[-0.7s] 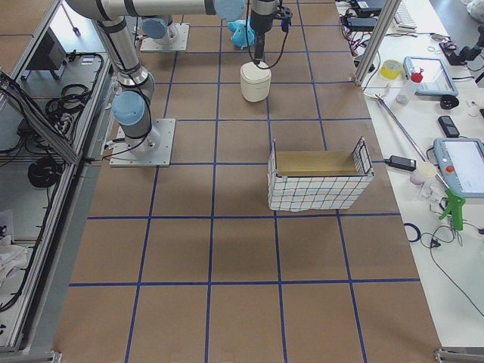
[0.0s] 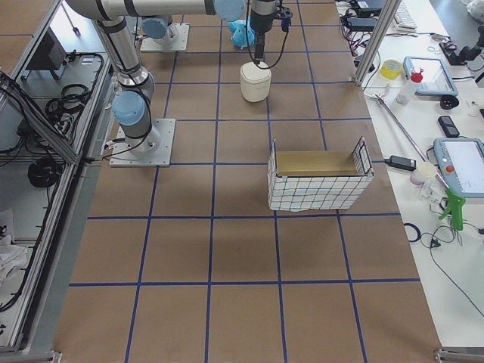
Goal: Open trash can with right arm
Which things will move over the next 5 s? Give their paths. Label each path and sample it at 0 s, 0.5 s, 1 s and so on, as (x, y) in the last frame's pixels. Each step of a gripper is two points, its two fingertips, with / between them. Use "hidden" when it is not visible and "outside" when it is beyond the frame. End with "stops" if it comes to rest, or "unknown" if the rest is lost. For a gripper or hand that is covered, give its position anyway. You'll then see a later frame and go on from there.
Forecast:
black robot gripper: (257, 64)/(259, 63) (257, 60)/(258, 59) (256, 56)/(258, 55) (256, 54)/(257, 52) (257, 59)/(259, 58) (258, 65)/(260, 64) (259, 70)/(261, 69) (261, 72)/(262, 71) (259, 70)/(260, 69) (256, 68)/(258, 67) (258, 56)/(259, 55)

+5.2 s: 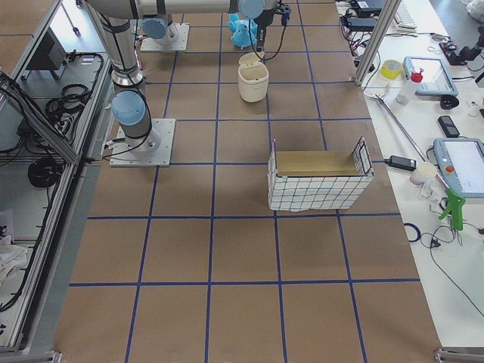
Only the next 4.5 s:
black robot gripper: (259, 51)/(260, 50) (265, 52)/(267, 49) (270, 55)/(273, 50) (271, 63)/(275, 58) (271, 69)/(276, 63) (270, 70)/(275, 64) (268, 68)/(274, 62) (267, 67)/(272, 61) (267, 64)/(271, 58) (266, 62)/(271, 56)

